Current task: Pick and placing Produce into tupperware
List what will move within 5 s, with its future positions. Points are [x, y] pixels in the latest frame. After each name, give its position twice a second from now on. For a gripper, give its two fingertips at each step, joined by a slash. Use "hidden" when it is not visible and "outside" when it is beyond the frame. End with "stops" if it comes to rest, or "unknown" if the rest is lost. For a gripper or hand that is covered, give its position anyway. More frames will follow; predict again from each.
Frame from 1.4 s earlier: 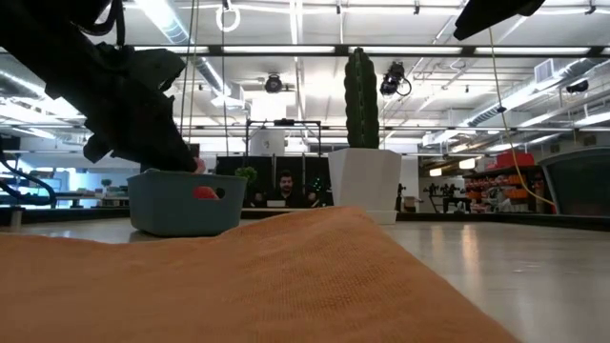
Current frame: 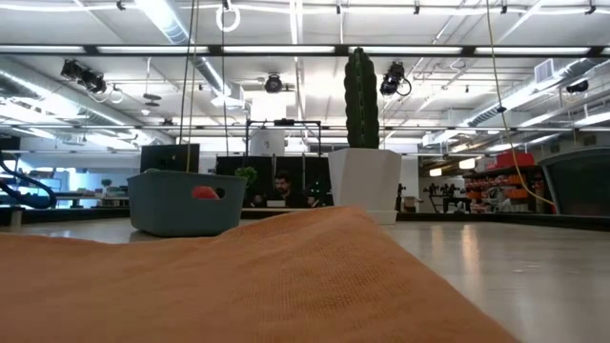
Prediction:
robot's left gripper: outside outside outside [181, 12]/[179, 9] [173, 7]/[170, 2] [183, 25]/[181, 20] [185, 52]/[184, 50] [175, 49]/[174, 47] [173, 76]/[171, 72] [170, 61]/[168, 58] [147, 106]/[144, 101]
robot's right gripper: outside outside/[511, 10] [515, 47]/[510, 61] [554, 9]/[529, 33] [557, 11]/[526, 34] [515, 28]/[495, 44] [496, 46]/[480, 60] [495, 40]/[480, 58] stops

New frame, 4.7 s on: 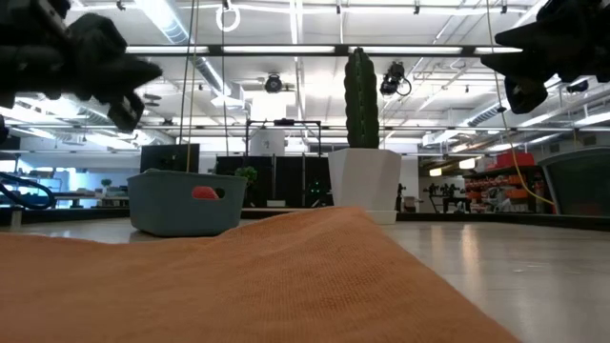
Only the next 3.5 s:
robot's left gripper: [163, 69]/[161, 66] [142, 86]/[139, 82] [133, 71]/[130, 68] stops

